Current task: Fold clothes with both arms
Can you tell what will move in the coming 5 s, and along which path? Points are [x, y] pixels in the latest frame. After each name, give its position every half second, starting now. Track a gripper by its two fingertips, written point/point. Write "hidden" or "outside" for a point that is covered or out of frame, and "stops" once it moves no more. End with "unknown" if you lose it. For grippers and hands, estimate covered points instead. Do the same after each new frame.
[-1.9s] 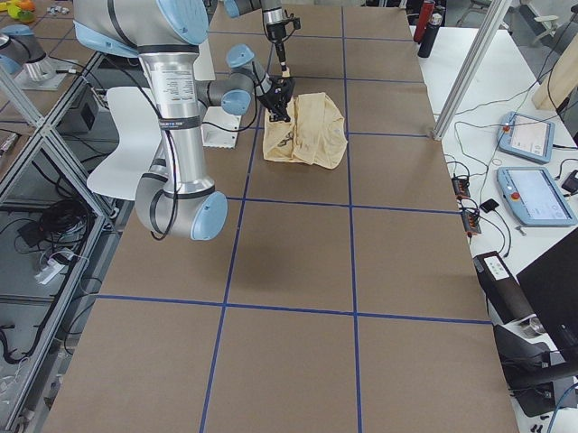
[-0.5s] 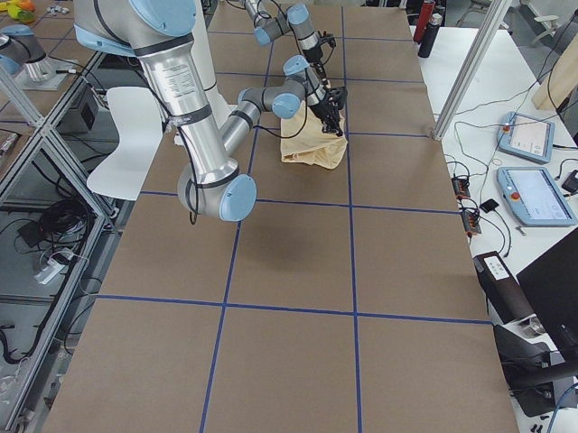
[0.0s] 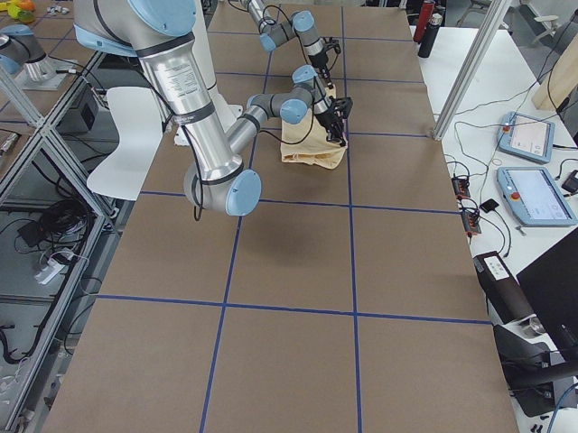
pale yellow shirt: [315, 132] [315, 132] [315, 132] [315, 132] [315, 132] [315, 132] [315, 132] [316, 131] [318, 129] [320, 127] [332, 119]
robot's left gripper: [332, 89]/[332, 89] [336, 86]/[336, 86] [337, 89]/[338, 89] [337, 86]/[337, 92] [327, 79]/[326, 87] [307, 88]/[304, 95] [291, 96]/[288, 102] [284, 102]/[283, 105] [286, 101]/[286, 101] [313, 90]/[313, 90] [352, 81]/[352, 81]
robot's right gripper: [344, 146]/[344, 146] [345, 148]/[345, 148] [346, 151]/[346, 152] [348, 144]/[345, 153] [343, 133]/[340, 149] [336, 135]/[334, 152] stops

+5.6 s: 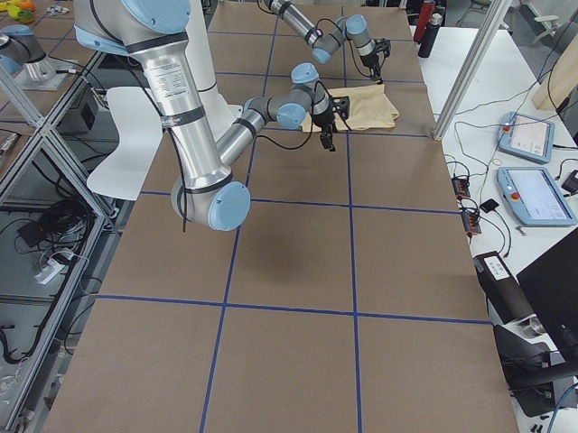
pale yellow shirt: [349, 108] [347, 110] [347, 110] [347, 110] [347, 110] [347, 110] [345, 112] [340, 117] [336, 122] [332, 125] [329, 127]
robot's left gripper: [380, 84]/[380, 85] [376, 69]/[373, 76] [373, 63]/[369, 73] stops
robot's right gripper: [335, 133]/[333, 151] [345, 122]/[342, 138] [346, 113]/[341, 127] [338, 117]/[334, 128] [334, 120]/[331, 130] [333, 122]/[330, 131] [332, 125]/[330, 129] [330, 127]/[330, 127] [319, 137]/[319, 138] [307, 141]/[307, 141] [303, 142]/[303, 143]

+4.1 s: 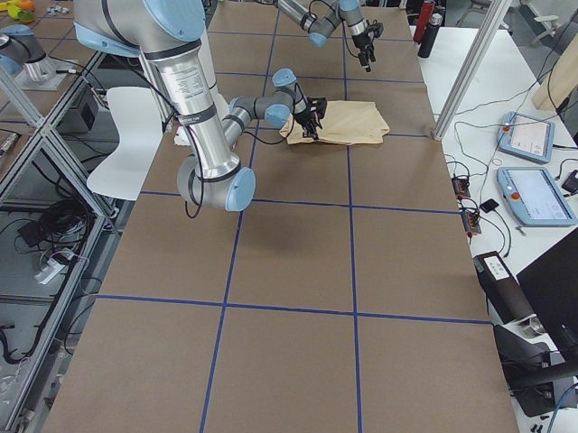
robot's left gripper: [373, 63]/[369, 72] [373, 63]/[369, 72] [372, 64]/[367, 73] [356, 70]/[351, 75] [314, 88]/[311, 91] [293, 102]/[292, 106] [291, 106]/[290, 108] [289, 107]/[288, 110] [287, 108]/[285, 111] stops
robot's right gripper: [316, 139]/[316, 139] [305, 141]/[305, 142] [304, 141]/[303, 143] [307, 128]/[304, 144] [307, 122]/[303, 139] stops

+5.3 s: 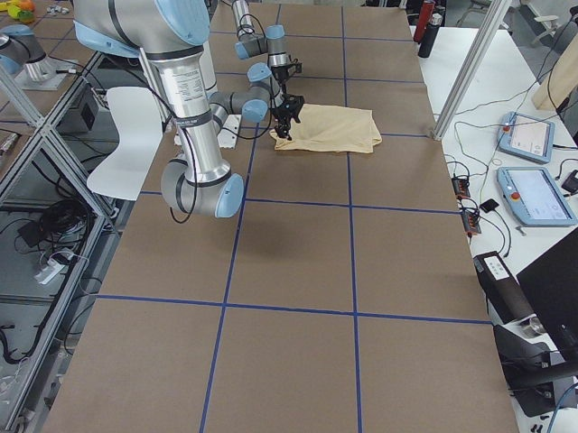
pale yellow shirt: [326, 129] [326, 129] [326, 128] [326, 128] [326, 128] [325, 127] [324, 126] [320, 125] [307, 126] [294, 126] [302, 126]
robot's left gripper: [285, 110]/[285, 110] [285, 110]/[285, 110] [286, 110]/[286, 110] [286, 110]/[286, 110] [286, 110]/[286, 110] [286, 110]/[286, 110] [285, 108]/[285, 109] [280, 97]/[280, 97] [260, 85]/[260, 85] [262, 88]/[262, 88] [282, 91]/[282, 91]
robot's right gripper: [298, 124]/[290, 140] [292, 127]/[283, 141] [289, 130]/[281, 142] [285, 131]/[277, 143] [284, 134]/[279, 141] [283, 136]/[281, 139] [283, 136]/[283, 137] [276, 124]/[276, 125] [252, 107]/[251, 108] [267, 111]/[266, 112] [293, 118]/[293, 119]

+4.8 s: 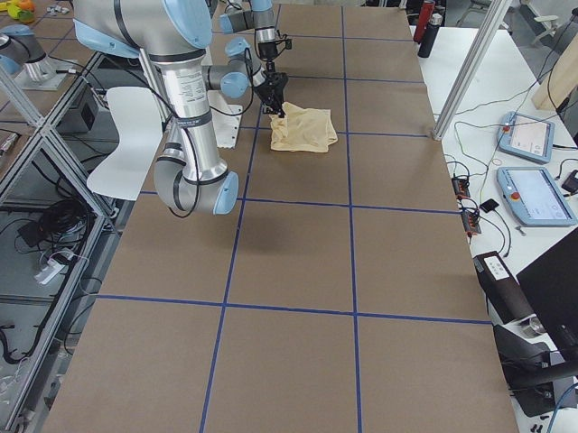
pale yellow shirt: [301, 126] [304, 126] [307, 126] [310, 126] [313, 126] stops
robot's left gripper: [274, 92]/[274, 92] [293, 93]/[293, 93] [315, 94]/[315, 94] [328, 98]/[328, 99] [330, 102]/[330, 103] [337, 88]/[334, 95] [348, 70]/[342, 78] [354, 59]/[347, 66] [362, 25]/[353, 33] outside/[348, 3] outside
robot's right gripper: [284, 117]/[283, 117] [303, 117]/[302, 118] [316, 121]/[316, 121] [326, 124]/[326, 125] [333, 124]/[332, 125] [339, 109]/[334, 122] [337, 107]/[331, 122] [333, 109]/[329, 123] [339, 119]/[337, 135] [349, 157]/[353, 176] [342, 218]/[350, 244]

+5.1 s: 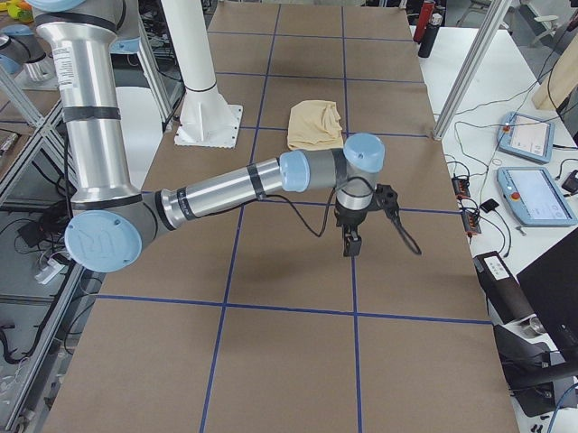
robot's right gripper: [339, 228]/[346, 255] [292, 301]/[292, 336] [279, 315]/[276, 350] [283, 312]/[281, 347] [287, 308]/[286, 343] [295, 303]/[296, 338] [299, 302]/[303, 337] [297, 305]/[300, 340] [296, 306]/[300, 340] [301, 306]/[306, 341] [296, 313]/[301, 347]

